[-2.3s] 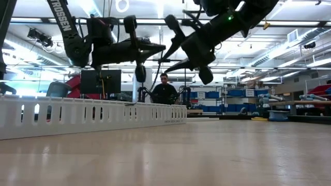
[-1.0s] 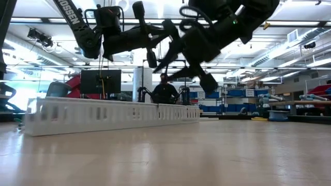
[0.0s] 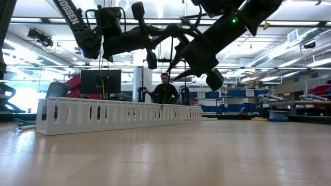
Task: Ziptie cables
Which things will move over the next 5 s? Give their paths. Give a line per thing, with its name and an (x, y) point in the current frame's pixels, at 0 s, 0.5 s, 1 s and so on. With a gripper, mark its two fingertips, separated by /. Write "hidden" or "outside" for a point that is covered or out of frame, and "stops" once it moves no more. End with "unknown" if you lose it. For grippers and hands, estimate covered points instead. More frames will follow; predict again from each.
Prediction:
white slotted cable tray: (113, 115) (113, 115) (108, 112) (101, 110) (99, 112) (97, 115) stops
black zip tie: (170, 71) (170, 70) (168, 70) (167, 69) (168, 68) (170, 68) (169, 66) stops
robot's left gripper: (175, 31)/(175, 31) (175, 28)/(175, 28) (175, 26)/(175, 26) (176, 28)/(176, 28) (177, 35)/(177, 35) (171, 50)/(171, 50) (162, 46)/(162, 46) (161, 49)/(161, 49) (163, 53)/(163, 53) (165, 51)/(165, 51) (163, 50)/(163, 50)
robot's right gripper: (173, 77)/(168, 71) (170, 89)/(165, 83) (163, 100)/(158, 94) (151, 81)/(151, 81) (154, 75)/(154, 75) (157, 65)/(157, 65) (164, 58)/(164, 58) (165, 53)/(165, 53) stops

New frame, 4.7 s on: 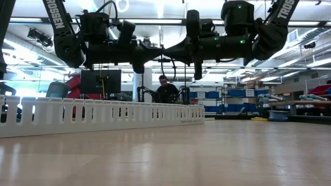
black zip tie: (168, 65) (168, 65) (168, 65) (168, 65) (166, 65) (166, 67) (166, 68) (166, 70) stops
robot's left gripper: (164, 51)/(164, 51) (163, 50)/(163, 50) (164, 51)/(164, 51) (164, 51)/(164, 51) (170, 52)/(170, 52) (170, 56)/(170, 56) (168, 60)/(168, 60) (163, 58)/(163, 58) (164, 63)/(164, 63) (169, 63)/(169, 63) (169, 64)/(169, 64)
robot's right gripper: (164, 51)/(164, 51) (165, 53)/(165, 53) (166, 55)/(166, 55) (166, 52)/(166, 52) (164, 49)/(164, 49) (164, 52)/(165, 52) (164, 49)/(165, 54) (167, 53)/(168, 59) stops

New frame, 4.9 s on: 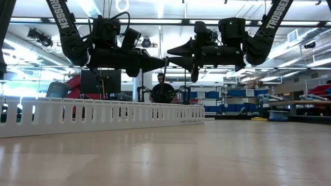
black zip tie: (165, 72) (165, 72) (166, 72) (167, 72) (168, 72) (168, 73) (159, 72) (143, 71) (139, 74) (139, 78) (138, 82)
robot's left gripper: (169, 64)/(169, 64) (169, 63)/(169, 63) (169, 63)/(169, 63) (172, 62)/(172, 62) (171, 64)/(171, 64) (172, 64)/(172, 64) (172, 67)/(172, 67) (149, 60)/(149, 60) (141, 76)/(141, 76) (148, 79)/(148, 79) (148, 77)/(148, 77)
robot's right gripper: (168, 51)/(168, 57) (168, 50)/(167, 56) (168, 50)/(167, 56) (168, 50)/(167, 56) (168, 56)/(168, 56) (169, 55)/(169, 56) (170, 49)/(169, 55) (170, 55)/(169, 61) (185, 90)/(187, 95) (213, 85)/(214, 87) (215, 95)/(215, 96)

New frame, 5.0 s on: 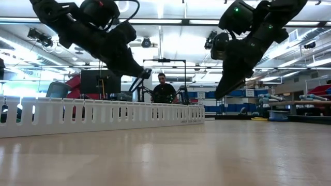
black zip tie: (138, 82) (120, 104) hidden hidden hidden hidden hidden hidden hidden hidden hidden
bundle of multicoloured cables: (80, 118) (80, 118) (80, 118) (80, 118) (80, 118) (80, 118) (80, 118) (80, 118) (80, 118) (80, 118) (98, 114)
robot's left gripper: (148, 77)/(148, 77) (116, 105)/(116, 105) (105, 109)/(105, 109) (105, 109)/(105, 108) (124, 95)/(125, 96) (123, 97)/(126, 100) (126, 99)/(129, 100) (120, 104)/(123, 105) (125, 110)/(128, 111) (141, 119)/(143, 121) (151, 106)/(151, 106)
robot's right gripper: (215, 95)/(215, 96) (220, 96)/(220, 98) (220, 96)/(220, 98) (220, 96)/(219, 98) (219, 96)/(219, 98) (220, 97)/(220, 98) (220, 97)/(220, 98) (220, 97)/(219, 99) (218, 97)/(218, 98) (217, 97)/(217, 98) (223, 101)/(224, 101)

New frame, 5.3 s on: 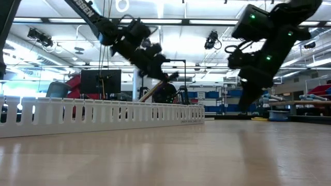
white slotted cable tray: (96, 115) (106, 115) (116, 115) (126, 115) stops
bundle of multicoloured cables: (124, 108) (154, 97) (184, 86) (214, 75) (214, 76) (213, 76) (213, 76) (223, 75) (248, 73) (276, 68) (273, 74)
robot's left gripper: (168, 81)/(169, 81) (200, 17)/(200, 16) outside (227, 9)/(227, 8) (227, 13)/(228, 11) (227, 12)/(228, 11) (226, 13)/(229, 8) (227, 12)/(233, 1) (206, 17)/(211, 10) (174, 38)/(177, 35) (141, 58)/(142, 56)
robot's right gripper: (238, 109)/(239, 109) (257, 108)/(258, 109) (255, 94)/(256, 95) (237, 39)/(237, 42) (225, 24)/(223, 31) (213, 30)/(213, 34) (212, 35)/(212, 35) (213, 34)/(213, 34) (239, 46)/(239, 46) (261, 31)/(261, 31) (242, 45)/(242, 45)

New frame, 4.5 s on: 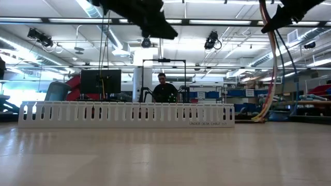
white slotted cable tray: (126, 115) (126, 115) (126, 115) (126, 111) (126, 102) (126, 93) (114, 91) (101, 105) (95, 113) stops
bundle of multicoloured cables: (276, 68) (273, 74) (266, 78) (263, 81) (266, 84) (270, 86) (271, 87) (271, 87) (271, 87) (272, 88) (275, 89)
robot's left gripper: (174, 38)/(177, 35) (141, 58)/(142, 56) (117, 85)/(116, 82) (112, 101)/(109, 98) (107, 112)/(105, 112) (117, 98)/(117, 98) (106, 82)/(106, 82) (95, 106)/(95, 106) (95, 108)/(98, 108) (111, 93)/(115, 92) (155, 87)/(156, 86)
robot's right gripper: (261, 31)/(261, 31) (242, 45)/(242, 45) (219, 52)/(219, 52) (227, 65)/(227, 65) (233, 71)/(233, 71) (237, 73)/(237, 73) (238, 74)/(238, 74) (238, 74)/(238, 74) (238, 74)/(238, 74) (239, 74)/(239, 74) (245, 76)/(245, 76)

